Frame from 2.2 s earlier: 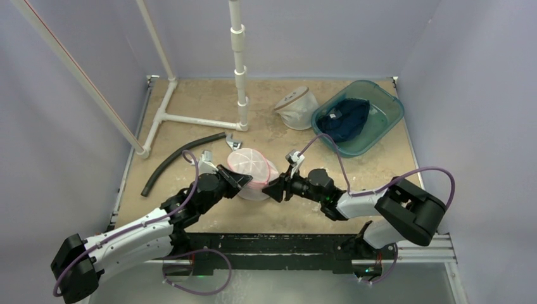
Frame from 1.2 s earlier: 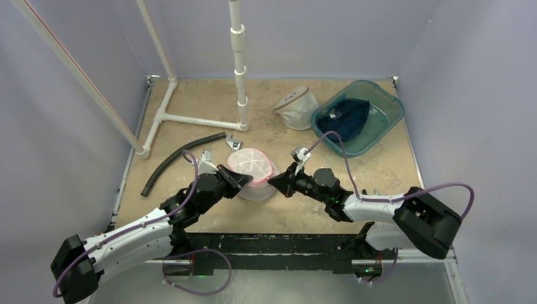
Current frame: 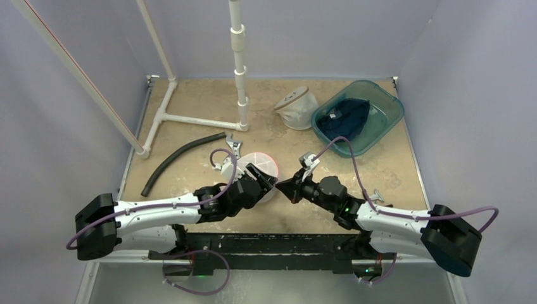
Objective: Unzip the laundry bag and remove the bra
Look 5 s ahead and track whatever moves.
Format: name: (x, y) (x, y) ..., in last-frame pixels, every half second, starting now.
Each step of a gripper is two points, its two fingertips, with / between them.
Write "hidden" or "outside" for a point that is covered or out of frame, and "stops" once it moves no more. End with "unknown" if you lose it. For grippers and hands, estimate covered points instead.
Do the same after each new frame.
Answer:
robot's left gripper: (264, 188)/(275, 178) (261, 176)/(262, 175) (253, 173)/(254, 173) (256, 176)/(256, 176) stops
robot's right gripper: (276, 184)/(276, 184) (275, 187)/(275, 187) (272, 188)/(277, 184) (265, 198)/(271, 188) (267, 192)/(271, 182) (265, 197)/(268, 188) (262, 193)/(265, 185) (263, 190)/(264, 188) stops

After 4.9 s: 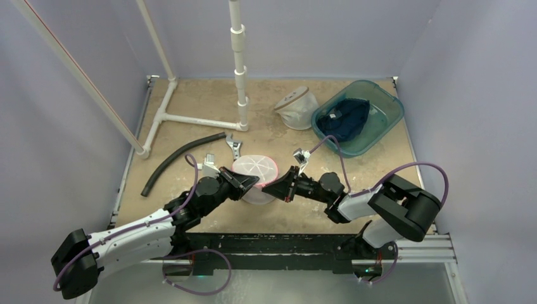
white mesh laundry bag with pink trim: (256, 179) (256, 180) (263, 177) (276, 182) (279, 183) (278, 182) (273, 180) (269, 177) (265, 176) (266, 182) (268, 181)
robot's left gripper: (257, 178)/(258, 177) (256, 178)/(257, 177) (261, 181)/(261, 181) (261, 164)/(274, 157) (276, 194)/(293, 185) (275, 183)/(289, 170) (280, 170)/(281, 169) (265, 168)/(265, 168) (259, 168)/(260, 167) (248, 176)/(260, 165) (272, 180)/(288, 168)
robot's right gripper: (262, 188)/(262, 188) (270, 183)/(270, 183) (286, 175)/(286, 175) (295, 175)/(295, 175) (293, 177)/(293, 177) (292, 180)/(292, 180) (291, 184)/(291, 184) (290, 183)/(290, 183) stops

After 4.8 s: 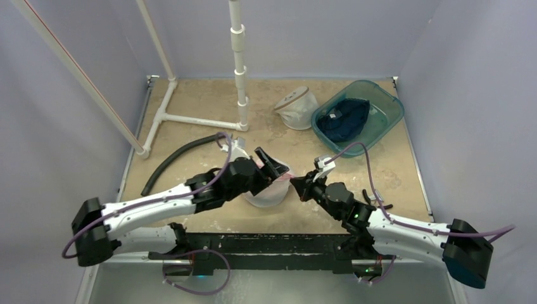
white mesh laundry bag with pink trim: (267, 182) (270, 177) (277, 171) (279, 169) (277, 173) (274, 175) (272, 175) stops
pale pink bra: hidden hidden (284, 168) (283, 169) (280, 172) (277, 174) (274, 175) stops
robot's left gripper: (271, 179)/(286, 168) (276, 175)/(286, 167) (282, 161)/(282, 160) (275, 160)/(276, 160) (267, 167)/(275, 163) (247, 168)/(261, 163) (251, 162)/(251, 162) (233, 178)/(245, 167) (242, 177)/(246, 166) (239, 169)/(243, 155) (244, 160)/(247, 152)
robot's right gripper: (291, 179)/(291, 179) (288, 180)/(288, 180) (288, 178)/(288, 178) (289, 179)/(289, 179) (281, 188)/(297, 178) (285, 185)/(301, 178) (287, 184)/(303, 178) (281, 186)/(299, 180) (284, 179)/(301, 174) stops

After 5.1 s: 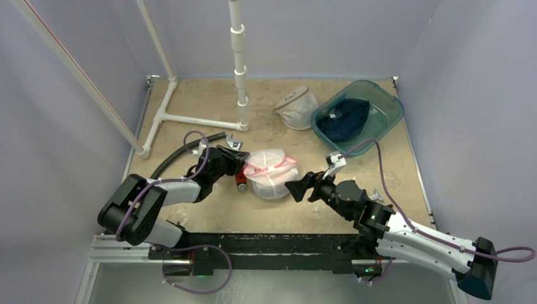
white mesh laundry bag with pink trim: (270, 174) (268, 171) (271, 172) (275, 178) (276, 189) (276, 200) stops
robot's left gripper: (246, 158)/(248, 153) (246, 147)/(247, 146) (267, 153)/(268, 154) (279, 188)/(280, 189) (275, 209)/(276, 211) (269, 208)/(276, 223) (262, 177)/(273, 186) (252, 167)/(265, 169) (258, 175)/(259, 175) (249, 172)/(250, 172) (250, 172)/(251, 172)
robot's right gripper: (286, 182)/(303, 177) (290, 180)/(307, 174) (293, 174)/(312, 169) (301, 155)/(319, 152) (285, 174)/(302, 169) (284, 191)/(296, 185) (282, 180)/(296, 175) (277, 170)/(292, 168) (265, 167)/(276, 163) (256, 176)/(270, 170) (262, 176)/(268, 174)

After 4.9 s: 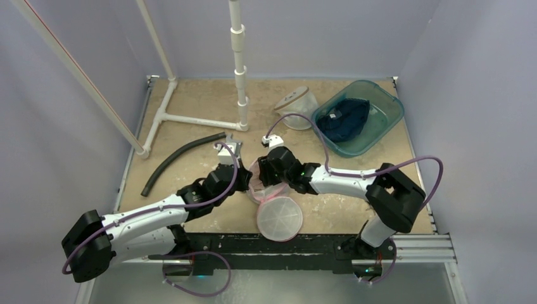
pale pink bra: (267, 179) (267, 175) (268, 175) (277, 166) (279, 160) (281, 156) (282, 153) (283, 148) (285, 150) (278, 156) (271, 157)
robot's left gripper: (250, 172)/(251, 172) (250, 172)/(251, 172) (250, 172)/(250, 172) (249, 172)/(251, 172) (240, 162)/(252, 164) (238, 147)/(253, 157) (261, 153)/(270, 161) (271, 155)/(280, 158) (277, 151)/(284, 153) (278, 150)/(278, 150) (261, 130)/(261, 131)
robot's right gripper: (260, 177)/(270, 173) (269, 170)/(269, 170) (273, 161)/(273, 161) (280, 143)/(280, 143) (283, 136)/(283, 136) (287, 127)/(287, 127) (292, 123)/(292, 123) (289, 123)/(289, 123) (284, 127)/(284, 127) (275, 133)/(288, 127) (308, 146)/(324, 129)

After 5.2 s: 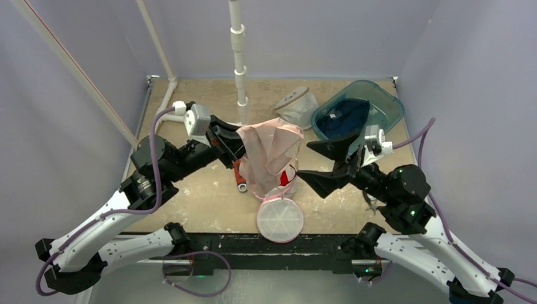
pale pink bra: (270, 157) (284, 165) (291, 157) (309, 123) (350, 83) (355, 88) (349, 116) (346, 120) (347, 119) (346, 122) (344, 127)
robot's left gripper: (264, 131)/(265, 132) (282, 137)/(283, 139) (285, 131)/(287, 136) (224, 132)/(246, 144) (209, 152)/(228, 150) (217, 161)/(236, 158) (223, 169)/(242, 166) (223, 168)/(242, 166) (227, 170)/(245, 168) (234, 172)/(252, 170) (231, 166)/(249, 164)
robot's right gripper: (297, 168)/(306, 143) (274, 175)/(277, 150) (274, 163)/(274, 163) (292, 117)/(292, 117) (343, 75)/(343, 75) (347, 76)/(347, 76) (345, 111)/(348, 114) (355, 96)/(369, 109) (365, 87)/(369, 91) (347, 120)/(350, 123) (314, 83)/(327, 85)

